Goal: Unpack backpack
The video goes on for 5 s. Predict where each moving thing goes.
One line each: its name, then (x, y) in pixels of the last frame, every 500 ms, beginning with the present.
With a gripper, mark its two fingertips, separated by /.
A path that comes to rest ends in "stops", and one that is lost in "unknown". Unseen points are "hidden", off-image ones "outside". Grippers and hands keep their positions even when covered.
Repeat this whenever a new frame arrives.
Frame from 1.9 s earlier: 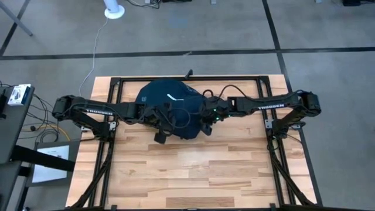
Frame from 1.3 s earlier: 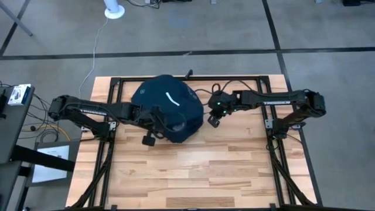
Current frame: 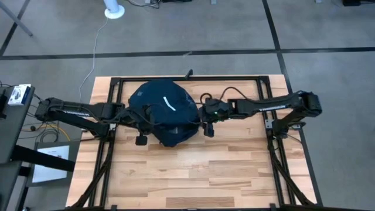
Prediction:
navy blue backpack: (165, 111) (164, 110) (174, 113) (183, 116) (186, 116) stops
robot's left gripper: (159, 128)/(159, 128) (160, 129)/(160, 129) (167, 118)/(167, 118) (171, 122)/(171, 122) (170, 114)/(171, 118) (163, 115)/(163, 123) (166, 110)/(167, 118) (173, 112)/(174, 120) (170, 105)/(172, 112) (170, 102)/(172, 110) (168, 100)/(172, 111)
robot's right gripper: (196, 123)/(196, 115) (195, 113)/(195, 111) (208, 131)/(208, 130) (199, 139)/(199, 137) (198, 136)/(199, 129) (203, 136)/(204, 128) (211, 139)/(212, 133) (198, 138)/(198, 131) (193, 134)/(194, 124) (191, 135)/(193, 126) (192, 130)/(192, 130)

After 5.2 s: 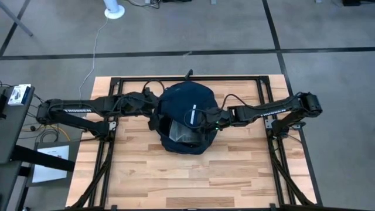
robot's left gripper: (165, 101)/(169, 113) (167, 101)/(170, 115) (182, 111)/(182, 127) (185, 112)/(185, 127) (189, 116)/(188, 130) (187, 120)/(186, 130) (183, 125)/(183, 126) (180, 116)/(180, 116) (180, 116)/(180, 116) (179, 115)/(179, 115) (180, 118)/(180, 118)
robot's right gripper: (193, 130)/(193, 130) (193, 129)/(194, 129) (193, 125)/(193, 125) (192, 129)/(192, 129) (191, 129)/(191, 129) (190, 132)/(190, 132) (195, 134)/(196, 131) (203, 145)/(203, 141) (197, 141)/(197, 136) (198, 138)/(198, 138) (205, 127)/(205, 127)

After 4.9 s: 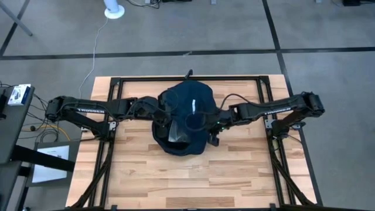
robot's left gripper: (179, 117)/(179, 117) (179, 117)/(179, 117) (181, 116)/(181, 116) (180, 117)/(180, 117) (181, 122)/(181, 122) (178, 119)/(178, 119) (176, 118)/(176, 125) (175, 105)/(175, 117) (189, 122)/(186, 134) (190, 123)/(187, 134) (196, 123)/(193, 133)
robot's right gripper: (203, 130)/(203, 130) (198, 132)/(198, 130) (198, 136)/(198, 130) (195, 139)/(195, 136) (204, 129)/(204, 129) (200, 126)/(200, 126) (200, 130)/(200, 130) stops

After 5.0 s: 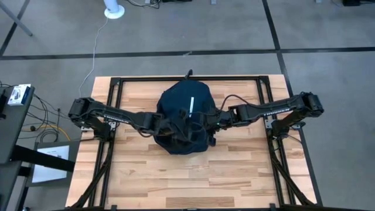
robot's left gripper: (196, 123)/(193, 133) (193, 125)/(193, 125) (186, 122)/(186, 122) (173, 116)/(173, 116) (159, 114)/(159, 114) (165, 115)/(165, 115) (174, 103)/(174, 103) (183, 107)/(183, 107) (183, 103)/(183, 108) (159, 94)/(163, 103) (159, 118)/(160, 127)
robot's right gripper: (198, 129)/(198, 129) (199, 130)/(199, 130) (203, 127)/(203, 127) (205, 111)/(205, 111) (212, 101)/(212, 101) (208, 108)/(210, 103) (186, 115)/(189, 104) (180, 114)/(182, 107) (183, 113)/(183, 113) (183, 108)/(183, 108) (202, 62)/(202, 62)

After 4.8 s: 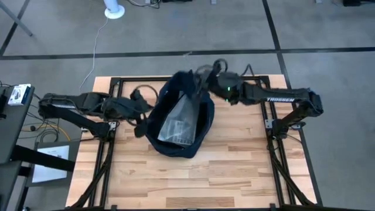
translucent zip pouch: (181, 121) (181, 120) (182, 120) (182, 120) (182, 120) (182, 120) (182, 120) (182, 120) (182, 119) (190, 108) (211, 121)
robot's left gripper: (156, 109)/(158, 119) (159, 122)/(160, 130) (160, 122)/(161, 131) (160, 122)/(161, 131) (158, 121)/(159, 129) (148, 112)/(152, 119) (147, 113)/(151, 120) (147, 114)/(151, 122) (148, 114)/(151, 121) (147, 112)/(151, 119) (147, 111)/(151, 118)
robot's right gripper: (190, 73)/(190, 73) (223, 58)/(223, 58) (237, 65)/(238, 65) (234, 75)/(240, 70) (221, 69)/(228, 63) (192, 96)/(192, 87) (181, 105)/(180, 97) (187, 104)/(187, 103) (182, 100)/(182, 100) (191, 88)/(191, 88) (226, 100)/(226, 100)

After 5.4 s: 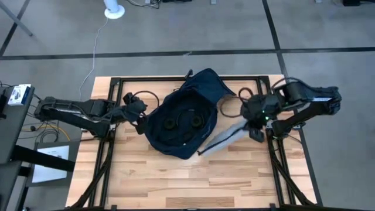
navy blue backpack: (185, 116) (185, 116) (185, 116) (183, 115) (183, 115) (184, 115) (185, 115) (183, 114) (183, 91) (185, 96) (175, 113)
translucent zip pouch: (229, 136) (239, 150) (227, 147) (213, 139) stops
black headphones: (183, 120) (183, 120) (183, 120) (183, 120) (183, 120) (183, 120) (183, 120) (182, 118) (182, 102) (182, 106) (177, 116)
robot's right gripper: (243, 131)/(243, 131) (248, 132)/(248, 132) (242, 132)/(245, 128) (232, 124)/(237, 116) (196, 110)/(198, 101) (184, 111)/(186, 103) (187, 113)/(188, 107) (186, 105)/(186, 105) (180, 88)/(180, 88) (183, 95)/(183, 95) (185, 109)/(186, 106)

